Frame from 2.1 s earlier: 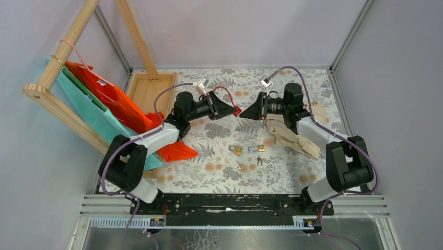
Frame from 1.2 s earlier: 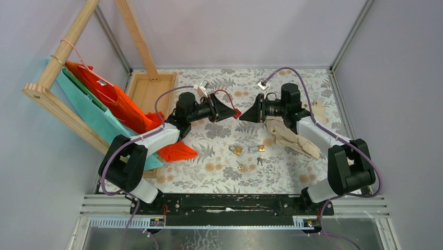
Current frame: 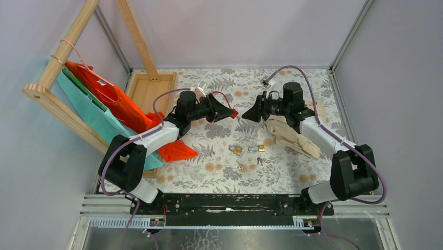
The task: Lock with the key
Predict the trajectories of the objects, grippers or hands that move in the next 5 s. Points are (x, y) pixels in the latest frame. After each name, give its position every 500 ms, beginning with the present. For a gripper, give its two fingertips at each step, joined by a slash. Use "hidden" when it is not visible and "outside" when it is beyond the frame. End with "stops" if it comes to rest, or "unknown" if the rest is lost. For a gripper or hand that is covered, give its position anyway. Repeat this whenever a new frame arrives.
robot's right gripper: (242, 116)/(246, 112) (239, 116)/(243, 113) (237, 119)/(238, 118) (238, 119)/(238, 118) (238, 119)/(239, 118) (238, 120)/(240, 118) (240, 117)/(245, 113) (237, 119)/(242, 114) (237, 122)/(240, 118) stops

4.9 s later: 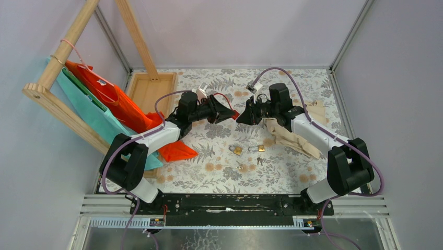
red cable padlock: (227, 106) (227, 106) (227, 106) (225, 105) (222, 104) (219, 120) (216, 138) (213, 142) stops
small black-headed keys: (238, 124) (238, 124) (238, 124) (239, 126) (240, 128) (244, 128) (245, 133) (240, 141) (225, 154) (215, 166) (214, 166)
robot's left gripper: (234, 114)/(235, 113) (234, 115)/(235, 113) (234, 114)/(235, 113) (233, 114)/(234, 113) (228, 109)/(229, 108) (222, 132)/(223, 131) (216, 148)/(218, 148) (210, 147)/(217, 146) (201, 126)/(211, 128) (190, 105)/(203, 106) (189, 103)/(203, 105)
robot's right gripper: (237, 120)/(238, 119) (237, 121)/(238, 119) (237, 120)/(238, 119) (237, 121)/(238, 120) (239, 128)/(240, 127) (245, 125)/(246, 124) (246, 131)/(247, 129) (242, 138)/(243, 137) (225, 152)/(226, 151) (213, 168)/(214, 166) (213, 165)/(218, 155)

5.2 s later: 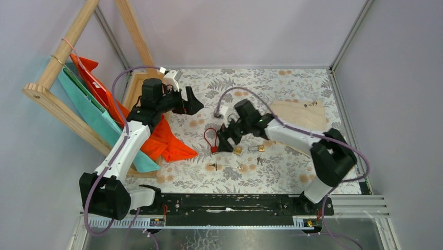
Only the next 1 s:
robot's left gripper: (189, 102)/(203, 105) (181, 81)/(198, 89) (182, 91)/(198, 101)
robot's right gripper: (219, 150)/(225, 138) (250, 112)/(267, 100) (274, 102)/(296, 94)

